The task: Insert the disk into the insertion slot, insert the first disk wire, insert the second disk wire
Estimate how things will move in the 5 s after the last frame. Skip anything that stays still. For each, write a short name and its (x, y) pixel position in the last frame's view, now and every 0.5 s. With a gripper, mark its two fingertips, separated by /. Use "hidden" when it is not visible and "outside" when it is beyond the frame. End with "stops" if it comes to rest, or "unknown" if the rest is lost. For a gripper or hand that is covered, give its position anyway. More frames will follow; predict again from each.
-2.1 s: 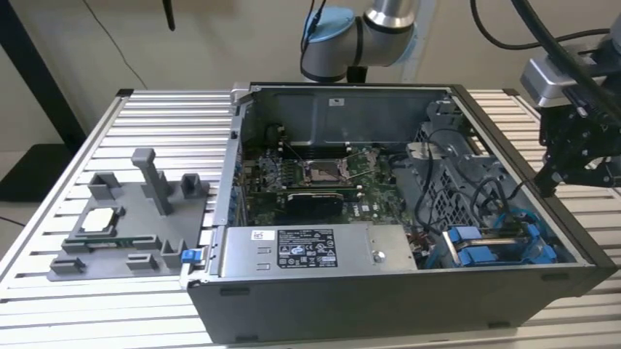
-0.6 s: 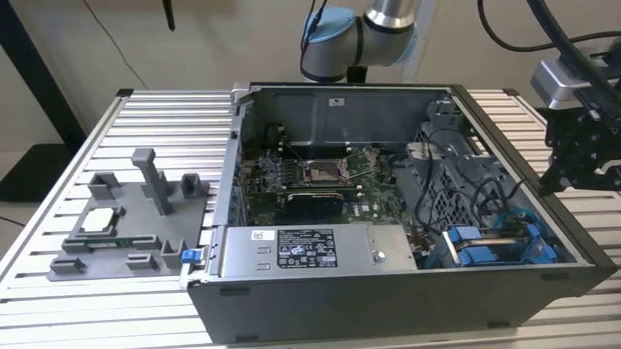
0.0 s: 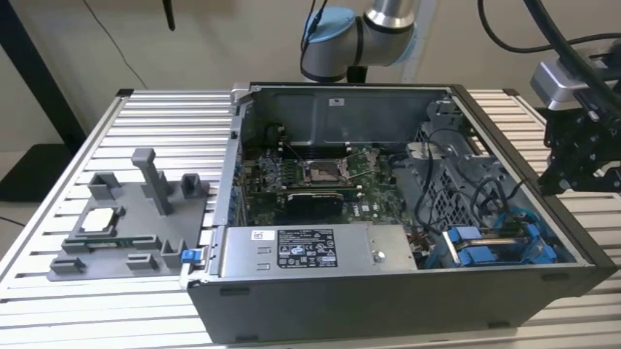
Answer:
black disk cable: (508, 197) (508, 197) (508, 197) (508, 197) (508, 198) (509, 198) (509, 197) (508, 196) (505, 195) (501, 194) (494, 194)
gripper: (550, 185)/(550, 186) (539, 152)/(574, 210) (539, 153)/(573, 211) (540, 154)/(571, 212) (542, 154)/(568, 212) (543, 155)/(567, 212) (548, 188)/(548, 188) (548, 188)/(548, 188) (548, 187)/(548, 187) (539, 182)/(539, 182) (525, 180)/(525, 180)

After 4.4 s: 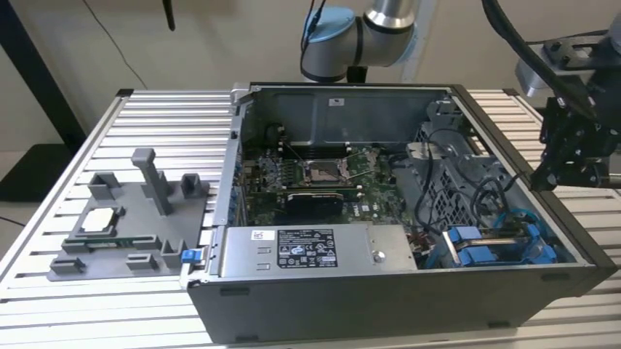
black disk cable: (503, 194) (496, 194) (489, 194) (482, 195) (480, 196) (479, 197) stops
gripper: (542, 183)/(542, 183) (528, 180)/(528, 180) (507, 181)/(507, 181) (496, 183)/(496, 183) (494, 187)/(494, 187) (492, 186)/(492, 186) (491, 186)/(491, 186) (496, 194)/(496, 194) (495, 200)/(495, 200) (494, 204)/(494, 204) (498, 209)/(498, 209)

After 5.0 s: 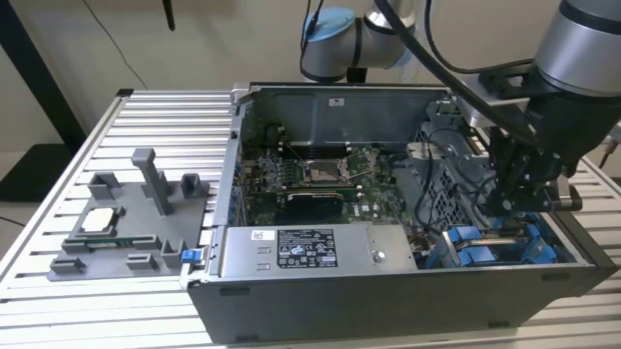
gripper: (498, 209)/(498, 209) (500, 213)/(500, 213) (502, 216)/(502, 216) (503, 218)/(503, 218) (503, 219)/(503, 219) (502, 220)/(502, 220) (502, 221)/(502, 221) (500, 222)/(500, 222) (499, 225)/(499, 225) (488, 190)/(520, 249) (494, 182)/(527, 241)

